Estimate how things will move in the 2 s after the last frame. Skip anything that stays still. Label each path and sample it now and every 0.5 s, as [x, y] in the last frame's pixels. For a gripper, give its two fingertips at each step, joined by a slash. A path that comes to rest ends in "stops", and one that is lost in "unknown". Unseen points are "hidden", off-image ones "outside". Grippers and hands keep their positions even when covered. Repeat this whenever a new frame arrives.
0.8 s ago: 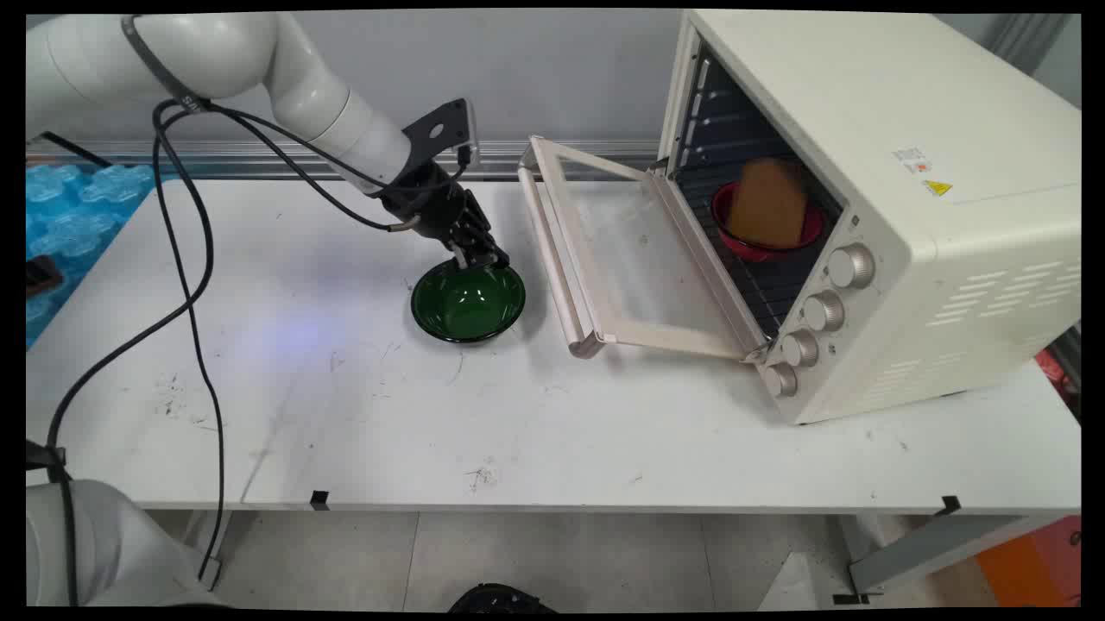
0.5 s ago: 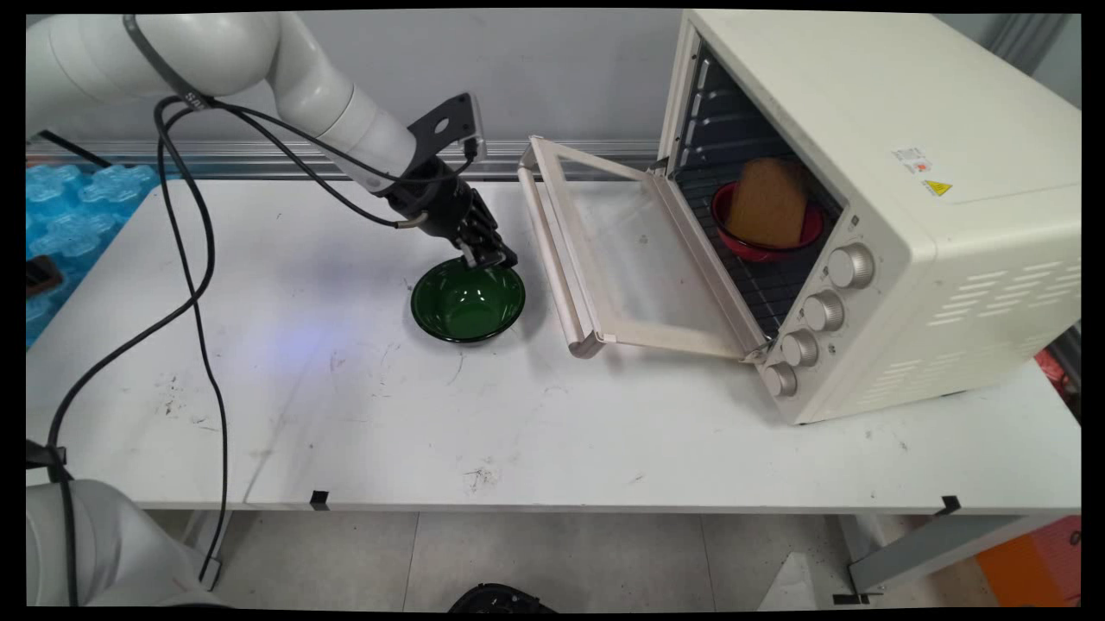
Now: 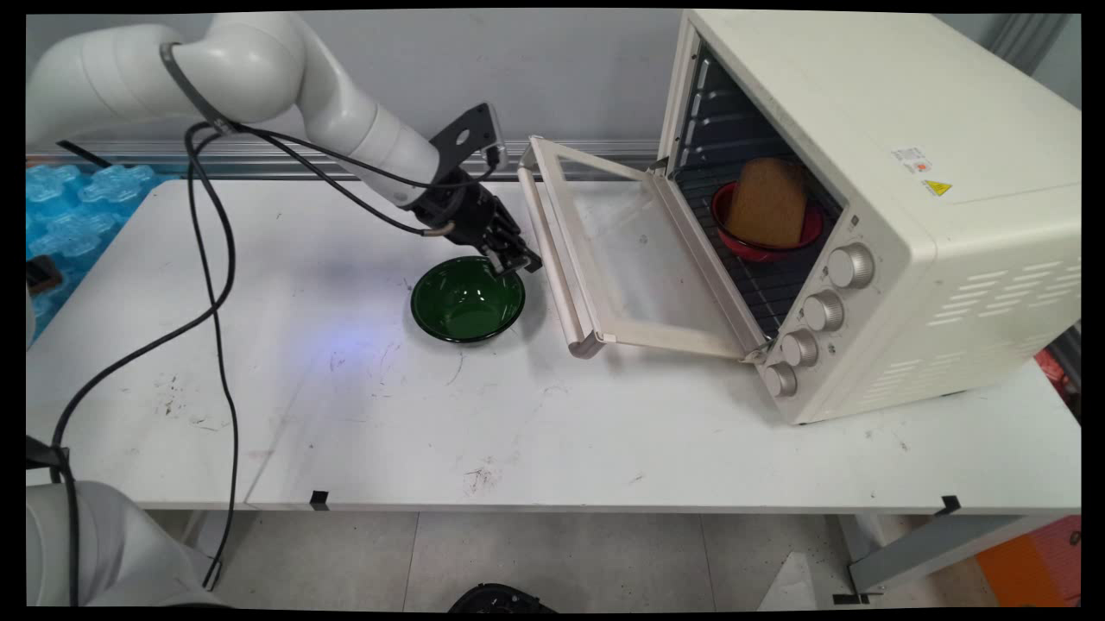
oven door with glass window: [632, 252] [635, 249] [644, 237] [652, 226] [661, 214]
black robot gripper: [501, 273]/[537, 267] [517, 271]/[550, 264] [529, 254]/[563, 247] [541, 236]/[577, 229] [552, 217]/[591, 210]

